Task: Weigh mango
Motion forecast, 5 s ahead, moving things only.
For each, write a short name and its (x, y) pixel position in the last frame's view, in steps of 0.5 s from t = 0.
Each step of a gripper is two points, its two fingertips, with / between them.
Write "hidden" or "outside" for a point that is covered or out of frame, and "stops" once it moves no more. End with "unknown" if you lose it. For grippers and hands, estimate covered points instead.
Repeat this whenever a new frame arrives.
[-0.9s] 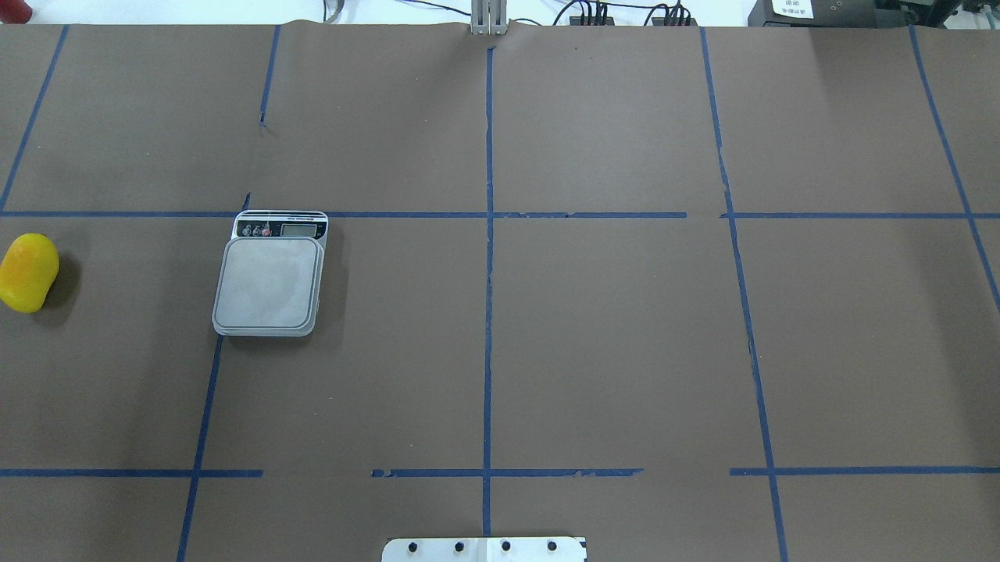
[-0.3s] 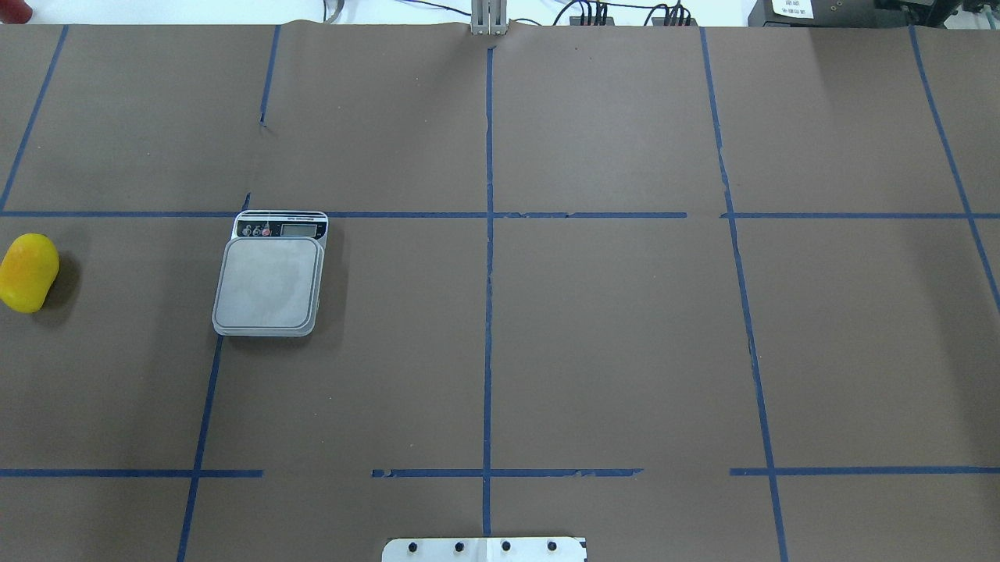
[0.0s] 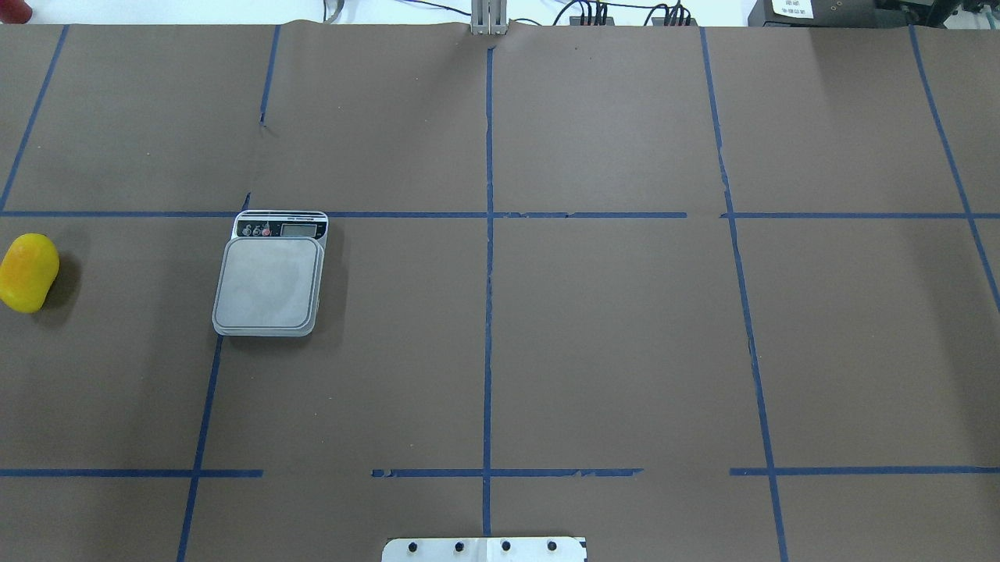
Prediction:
yellow mango: (27, 272) (27, 272) (27, 272) (27, 272) (27, 272) (23, 273) (21, 274) (57, 264) (166, 269) (239, 283) (254, 284)
robot's left gripper: outside outside outside outside/(22, 246) outside/(40, 252) outside/(42, 264) (2, 266)/(50, 270) (47, 257)/(82, 257) (159, 263)/(194, 261) (230, 281)/(266, 279) (242, 281)/(278, 280)

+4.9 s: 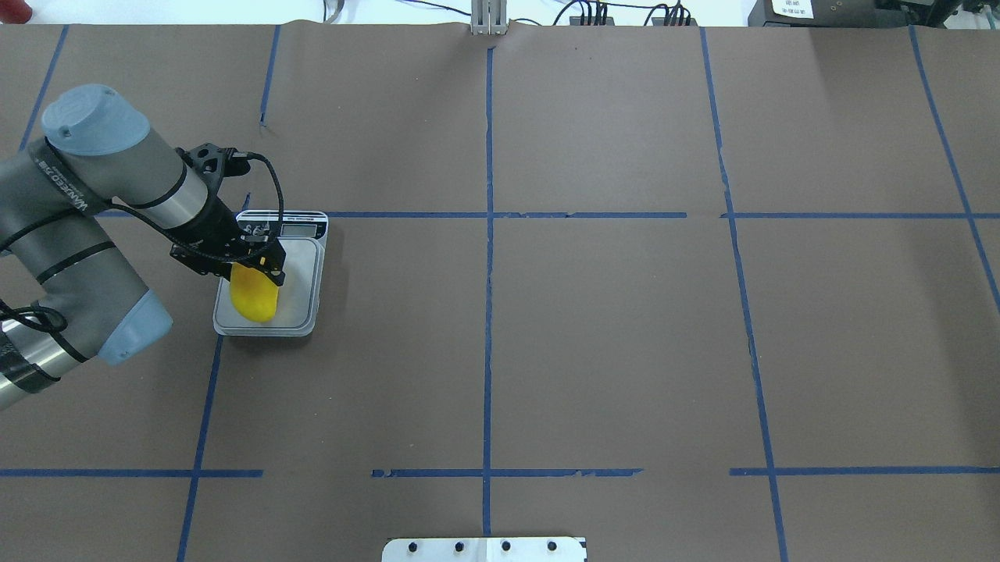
yellow mango: (255, 286) (252, 280) (255, 269) (258, 259) stops
robot's left gripper: (242, 282)/(278, 282) (238, 273)/(275, 273) (238, 259)/(275, 259) (225, 253)/(279, 253) (119, 215)/(175, 221) outside outside outside outside stops

